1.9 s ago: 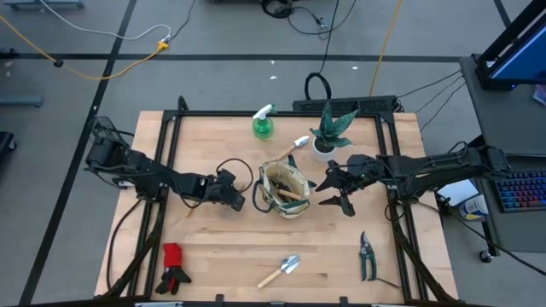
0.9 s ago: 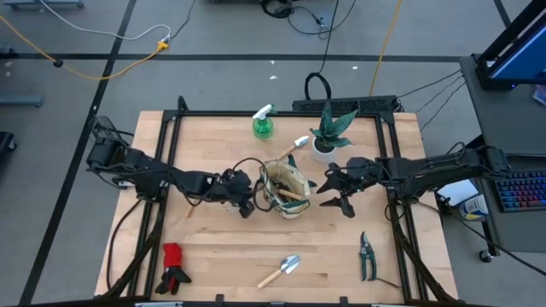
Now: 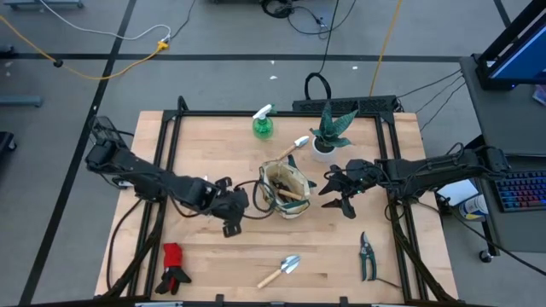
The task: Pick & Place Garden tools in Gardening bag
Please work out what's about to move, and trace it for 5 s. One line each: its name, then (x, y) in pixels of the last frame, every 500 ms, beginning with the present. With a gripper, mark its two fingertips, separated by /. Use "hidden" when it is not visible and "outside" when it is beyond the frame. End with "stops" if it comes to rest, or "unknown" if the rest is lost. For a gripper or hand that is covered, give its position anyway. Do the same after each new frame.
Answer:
robot's left gripper: (242, 207)/(243, 210) (255, 202)/(254, 206) (264, 189)/(262, 193) (280, 185)/(278, 189) (293, 197)/(290, 200) (296, 194)/(293, 197) (286, 189)/(283, 192) (284, 189)/(281, 193) (285, 188)/(281, 194) (286, 187)/(281, 194) (287, 184)/(283, 191)

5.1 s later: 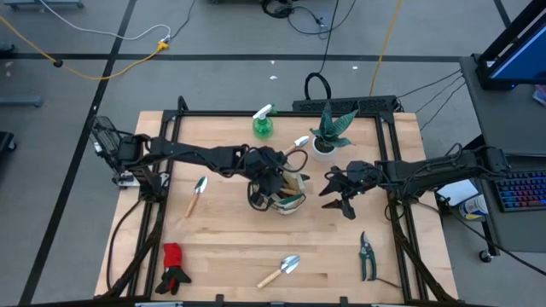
canvas gardening bag: (281, 185) (281, 185) (281, 185) (281, 185) (281, 185) (281, 185) (280, 185) (276, 187) (270, 193) (264, 199) (262, 200)
robot's left gripper: (288, 184)/(283, 192) (288, 184)/(284, 192) (285, 181)/(282, 189) (280, 177)/(277, 185) (271, 182)/(268, 191) (270, 188)/(266, 196) (268, 193)/(267, 195) (260, 200)/(260, 200) (255, 200)/(255, 201) (246, 207)/(246, 207) (244, 208)/(244, 209)
robot's right gripper: (322, 206)/(319, 196) (322, 208)/(320, 198) (321, 207)/(321, 196) (319, 201)/(320, 189) (312, 184)/(313, 172) (304, 176)/(306, 165) (304, 172)/(307, 161) (294, 167)/(295, 155) (296, 158)/(297, 146) (294, 166)/(293, 155) (289, 160)/(287, 149)

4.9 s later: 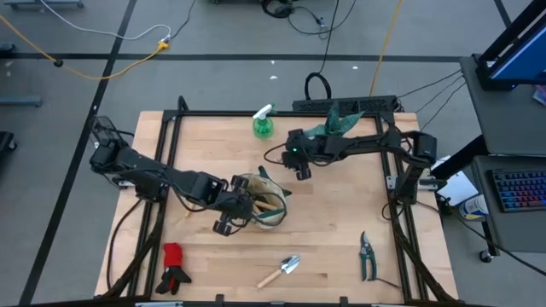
small wooden-handled trowel: (293, 148) hidden hidden (293, 148) (293, 149) (293, 149) hidden (286, 139) (284, 137) (282, 147) (276, 160)
robot's left gripper: (244, 208)/(244, 209) (244, 208)/(244, 209) (244, 208)/(244, 209) (244, 208)/(244, 209) (244, 208)/(244, 209) (245, 208)/(244, 209) (248, 209)/(248, 210) (251, 210)/(250, 212) (254, 211)/(253, 213) (256, 208)/(255, 213) (259, 204)/(256, 213)
robot's right gripper: (289, 159)/(288, 149) (288, 161)/(285, 150) (289, 158)/(287, 149) (287, 158)/(283, 149) (289, 156)/(286, 149) (291, 155)/(290, 152) (284, 154)/(284, 151) (279, 143)/(279, 140) (276, 139)/(276, 136) (273, 150)/(273, 147) (268, 161)/(268, 158)

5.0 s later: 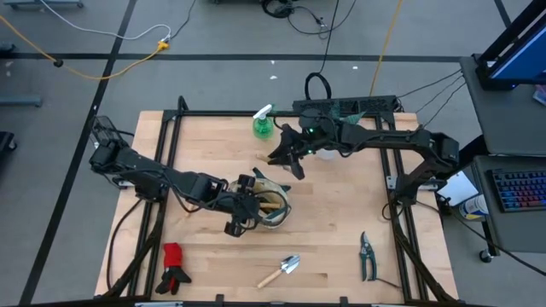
canvas gardening bag: (260, 200) (260, 201) (261, 201) (264, 202) (268, 202) (274, 203) stops
small wooden-handled trowel: (276, 160) (270, 173) (264, 189) (265, 193) (268, 195) (273, 196) (273, 199) stops
robot's left gripper: (259, 204)/(256, 213) (259, 203)/(256, 213) (252, 206)/(250, 216) (243, 204)/(241, 213) (244, 202)/(242, 212) (245, 195)/(243, 205) (246, 193)/(244, 203) (238, 195)/(238, 205) (219, 182)/(219, 192) (205, 177)/(206, 186) (190, 182)/(195, 189)
robot's right gripper: (268, 161)/(268, 158) (261, 174)/(261, 171) (255, 189)/(255, 186) (264, 189)/(263, 186) (270, 192)/(270, 189) (273, 194)/(272, 191) (272, 194)/(272, 186) (270, 193)/(270, 184) (271, 199)/(270, 190) (268, 196)/(266, 188) (268, 196)/(266, 188)

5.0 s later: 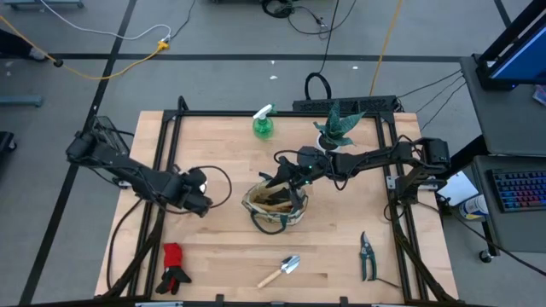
narrow wooden-handled trowel: (196, 197) (197, 197) (197, 196) (202, 199) (211, 197) (227, 192) (243, 191) (262, 197) (275, 203) (271, 203) (266, 203)
robot's left gripper: (190, 182)/(195, 189) (192, 193)/(197, 199) (190, 198)/(196, 203) (193, 200)/(195, 202) (208, 196)/(210, 199) (221, 189)/(222, 193) (243, 191)/(244, 195) (261, 195)/(261, 199) (275, 197)/(275, 201) (268, 199)/(268, 203) (262, 198)/(262, 202)
robot's right gripper: (268, 196)/(266, 188) (268, 196)/(266, 188) (268, 196)/(266, 188) (268, 200)/(266, 191) (276, 206)/(272, 197) (288, 219)/(284, 210) (289, 223)/(285, 214) (294, 238)/(290, 229) (306, 226)/(303, 215) stops

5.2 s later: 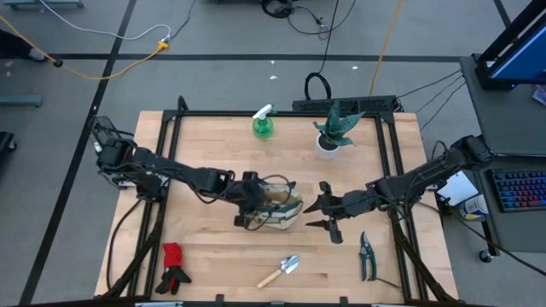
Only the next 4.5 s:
robot's left gripper: (261, 203)/(260, 206) (261, 201)/(259, 208) (262, 199)/(260, 208) (266, 201)/(265, 208) (271, 199)/(270, 207) (276, 205)/(275, 216) (273, 223)/(273, 234) (266, 239)/(268, 250) (272, 257)/(274, 267) (274, 277)/(276, 286)

